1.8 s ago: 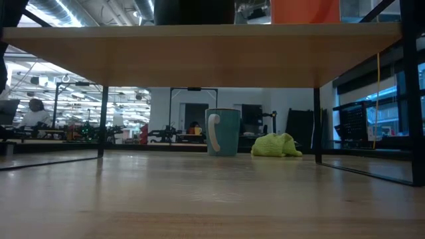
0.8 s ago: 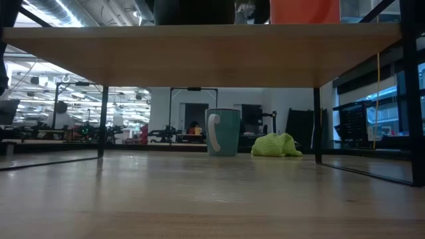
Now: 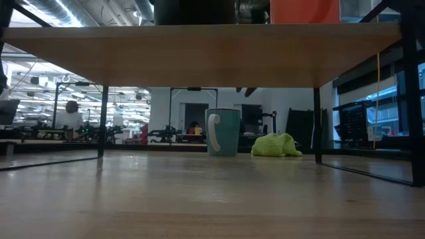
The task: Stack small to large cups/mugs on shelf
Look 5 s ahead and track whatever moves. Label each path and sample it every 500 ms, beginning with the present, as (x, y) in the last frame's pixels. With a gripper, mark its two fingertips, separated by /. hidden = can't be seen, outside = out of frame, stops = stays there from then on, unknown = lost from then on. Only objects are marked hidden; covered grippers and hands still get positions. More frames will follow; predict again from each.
teal mug with white handle: (222, 132) (222, 132) (222, 132) (221, 132) (212, 132) (202, 131) (192, 131) stops
left gripper: outside outside outside outside outside outside outside (125, 43)/(140, 43) (148, 61)/(161, 62) (162, 85)/(171, 88) (168, 97)/(178, 95)
right gripper: (238, 92)/(246, 97) (234, 98)/(242, 102) (233, 109)/(242, 112) (230, 113)/(242, 115) (220, 110)/(232, 112) (208, 107)/(218, 109) (195, 104)/(205, 106) (204, 61)/(215, 63) (218, 32)/(230, 35) outside outside

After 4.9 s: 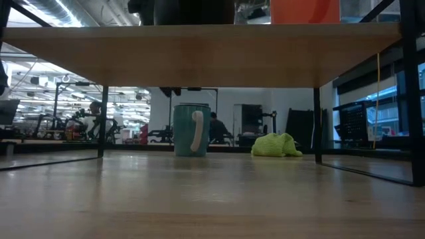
left gripper: (168, 98)/(179, 96) (167, 93)/(177, 94) (166, 89)/(177, 93) (166, 88)/(180, 90) (162, 89)/(179, 88) (166, 96)/(179, 94) (168, 100)/(180, 98) (169, 107)/(180, 105) (167, 108)/(178, 107) (167, 111)/(178, 110) (176, 112)/(184, 110)

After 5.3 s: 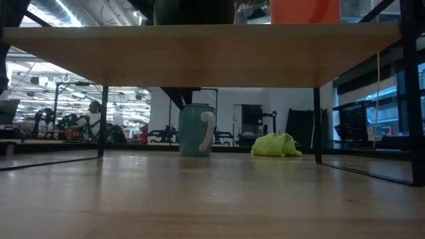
teal mug with white handle: (197, 131) (198, 131) (196, 130) (194, 129) (192, 128) (170, 82) (148, 37) (128, 6) (110, 0) (90, 0) (78, 0)
left gripper: (182, 112)/(189, 110) (182, 112)/(188, 110) (180, 115)/(185, 113) (177, 118)/(182, 116) (175, 121)/(179, 119) (153, 75)/(158, 74) (132, 28)/(137, 28) (120, 0)/(125, 0) outside outside outside

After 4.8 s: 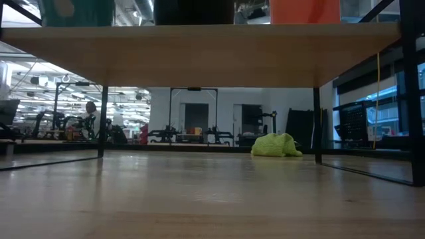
teal mug with white handle: (76, 0) (81, 0) (85, 0) (88, 1) (94, 5) (100, 7) (106, 10) stops

